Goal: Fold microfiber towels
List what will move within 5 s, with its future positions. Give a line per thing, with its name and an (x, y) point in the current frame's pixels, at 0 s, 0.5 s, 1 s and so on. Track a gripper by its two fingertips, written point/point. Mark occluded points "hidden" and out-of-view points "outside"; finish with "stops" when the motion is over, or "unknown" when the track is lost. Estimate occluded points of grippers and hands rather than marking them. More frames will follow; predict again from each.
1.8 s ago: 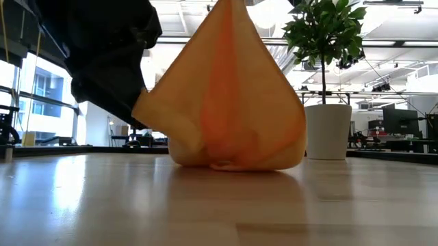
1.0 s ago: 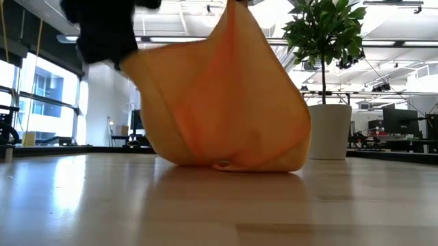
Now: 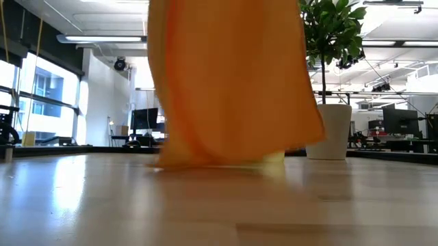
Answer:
orange microfiber towel: (229, 68) (235, 68) (241, 68) (237, 63) (224, 57) (220, 75) (219, 112) (222, 147) (220, 156) (217, 161) (216, 165)
robot's left gripper: outside outside outside outside outside outside outside (127, 86)/(126, 86) (151, 96)/(151, 96) (166, 105)/(166, 105) (158, 130)/(158, 130)
robot's right gripper: outside outside outside outside outside outside outside (374, 74)/(374, 74) (327, 111)/(327, 111) (313, 143)/(313, 143) (309, 147)/(309, 147)

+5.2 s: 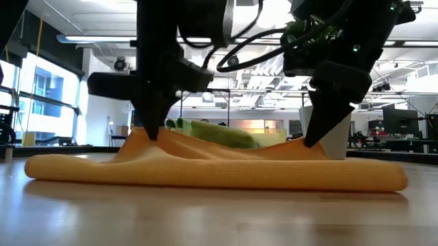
orange microfiber towel: (216, 166) (211, 169) (211, 171) (211, 171) (204, 172) (193, 175) (193, 175) (194, 175) (194, 175) (193, 175) (260, 175)
robot's left gripper: (154, 138)/(154, 138) (154, 143)/(150, 145) (144, 103)/(137, 102) (149, 130)/(144, 129) (104, 169)/(98, 170) (94, 151)/(88, 143) (85, 154)/(77, 150) (85, 155)/(77, 150) (85, 155)/(79, 150) (87, 154)/(81, 148) (124, 113)/(123, 97)
robot's right gripper: (307, 146)/(307, 146) (309, 145)/(311, 145) (312, 114)/(314, 117) (305, 136)/(310, 143) (310, 151)/(317, 156) (297, 152)/(304, 156) (312, 160)/(326, 174) (303, 162)/(314, 175) (294, 168)/(305, 182) (288, 168)/(295, 174) (317, 175)/(317, 175)

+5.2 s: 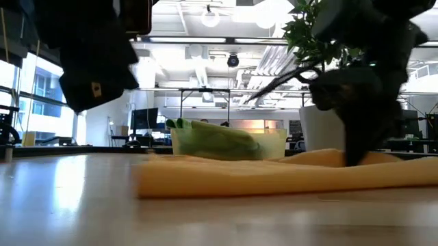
orange microfiber towel: (305, 175) (383, 168) (383, 152) (383, 137) (370, 149) (346, 154) (325, 163) (322, 163) (319, 163) stops
robot's left gripper: (139, 91)/(139, 72) (162, 51)/(162, 26) (181, 57)/(183, 35) (186, 6)/outside outside outside outside outside outside outside (230, 28)/(229, 10)
robot's right gripper: (343, 170)/(343, 170) (426, 148)/(426, 148) (406, 108)/(406, 108) (367, 104)/(367, 104) (333, 141)/(335, 140) (299, 144)/(301, 144) (268, 154)/(275, 153) (257, 96)/(275, 94) (270, 60)/(280, 60) (306, 101)/(316, 103) (285, 108)/(292, 118)

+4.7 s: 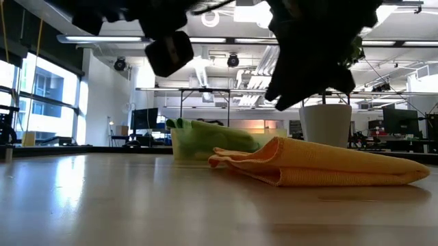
robot's left gripper: outside (235, 41)/(235, 25) (238, 53)/(239, 40) (237, 57)/(240, 36) (236, 84)/(243, 65) (236, 85)/(242, 66) (235, 85)/(242, 66) (235, 85)/(242, 66) (235, 85)/(242, 66) (222, 108)/(228, 95) (242, 74)/(245, 61)
robot's right gripper: (272, 99)/(281, 107) (282, 83)/(284, 96) (294, 59)/(291, 73) (306, 61)/(301, 75) (299, 78)/(298, 90) (310, 63)/(307, 75) (320, 72)/(316, 84) (335, 80)/(331, 91) (342, 79)/(337, 89) (350, 98)/(346, 108) (350, 99)/(346, 109)

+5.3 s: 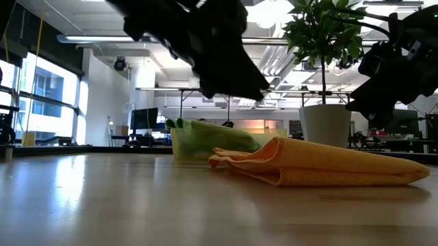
orange microfiber towel: (318, 163) (319, 164) (319, 164) (321, 165) (324, 167) (324, 152) (310, 129) (283, 128) (261, 128) (239, 130) (239, 129)
robot's left gripper: (263, 94)/(269, 84) (264, 133)/(276, 129) (263, 160)/(276, 159) (266, 170)/(278, 170) (263, 176)/(270, 177) (285, 147)/(286, 147) (294, 89)/(295, 89) (267, 102)/(267, 102) (233, 115)/(233, 115) (214, 120)/(216, 120) (210, 119)/(213, 120)

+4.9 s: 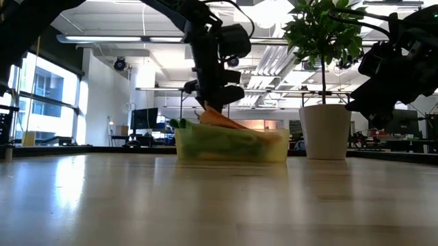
robot's left gripper: (214, 119)/(216, 120) (205, 100)/(213, 102) (198, 43)/(203, 39) (161, 47)/(165, 39) (121, 56)/(121, 48) (132, 49)/(129, 37) (127, 56)/(121, 43) (122, 57)/(116, 43) (117, 62)/(110, 48) stops

